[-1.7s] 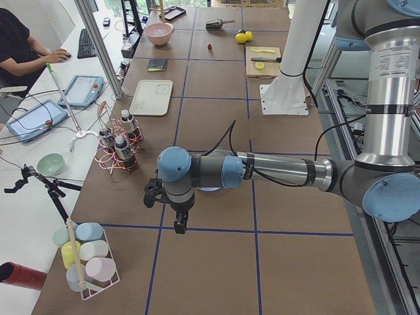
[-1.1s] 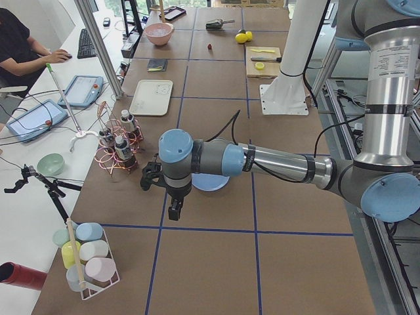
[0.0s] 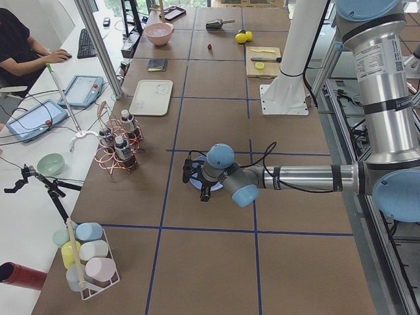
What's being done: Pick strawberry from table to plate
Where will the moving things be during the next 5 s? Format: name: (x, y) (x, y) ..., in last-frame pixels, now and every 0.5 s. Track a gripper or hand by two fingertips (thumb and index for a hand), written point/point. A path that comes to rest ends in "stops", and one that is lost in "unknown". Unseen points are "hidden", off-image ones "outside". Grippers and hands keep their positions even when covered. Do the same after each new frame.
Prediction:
blue plate: (209, 175) (209, 174) (208, 173) (207, 173) (207, 172) (207, 171) (200, 162) (200, 140) (204, 115) (207, 96) (209, 96)
person's hand: (64, 54)/(71, 56) (59, 55)/(65, 57) (54, 56)/(59, 58) (49, 57)/(53, 60) (49, 57)/(52, 59) (49, 56)/(52, 58) (52, 52)/(57, 52) stops
robot's left gripper: (202, 197)/(204, 178) (205, 197)/(206, 181) (207, 197)/(207, 183) (208, 194)/(208, 186) (208, 193)/(208, 187) (208, 190)/(209, 190) (203, 180)/(203, 179) (184, 149)/(184, 148) (196, 118)/(196, 118) (215, 106)/(215, 106) (218, 108)/(217, 106)
robot's right gripper: (202, 0)/outside (202, 0)/outside (202, 0)/outside (202, 0)/outside (202, 0)/outside (202, 0)/outside (202, 1)/outside (200, 4)/(202, 0) (199, 10)/(201, 6) (199, 17)/(202, 13) (200, 20)/(202, 15)

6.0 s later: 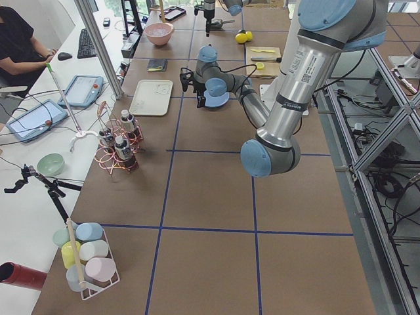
red strawberry: (209, 47) (209, 47) (209, 47) (209, 47) (209, 47) (209, 46) (207, 45) (205, 48) (203, 55) (205, 76) (208, 89)
robot's left gripper: (199, 108)/(195, 94) (190, 110)/(188, 97) (186, 113)/(185, 99) (186, 115)/(184, 101) (185, 115)/(184, 101) (183, 115)/(182, 101) (176, 117)/(177, 104) (165, 128)/(170, 116) (154, 153)/(163, 139) (152, 178)/(163, 162) (154, 183)/(165, 167)
robot's right gripper: (207, 37)/(208, 31) (209, 43)/(210, 36) (209, 48)/(209, 41) (207, 50)/(207, 43) (208, 50)/(208, 45) (209, 48)/(209, 46) (207, 47)/(207, 45) (201, 47)/(201, 45) (202, 57)/(202, 55) (204, 78)/(204, 76) (207, 91)/(207, 88)

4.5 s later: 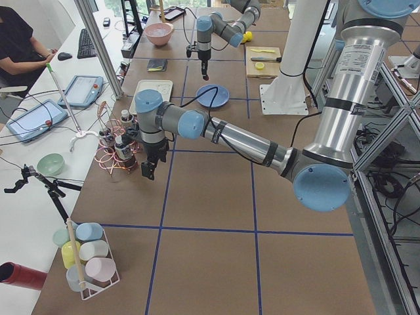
red strawberry: (205, 77) (208, 90) (210, 94) stops
robot's left gripper: (152, 179)/(163, 163) (154, 183)/(165, 167) (154, 184)/(165, 167) (153, 184)/(164, 167) (152, 185)/(163, 168) (149, 186)/(161, 168) (150, 185)/(161, 168) (153, 193)/(164, 174) (162, 220)/(172, 198) (177, 232)/(185, 209) (180, 233)/(188, 210)
robot's right gripper: (204, 79)/(204, 77) (207, 92)/(207, 89) (209, 97)/(209, 93) (210, 99)/(211, 90) (204, 79)/(205, 69) (203, 40)/(201, 31) (202, 19)/(200, 12) (206, 10)/(204, 5) (206, 6)/(205, 1) stops

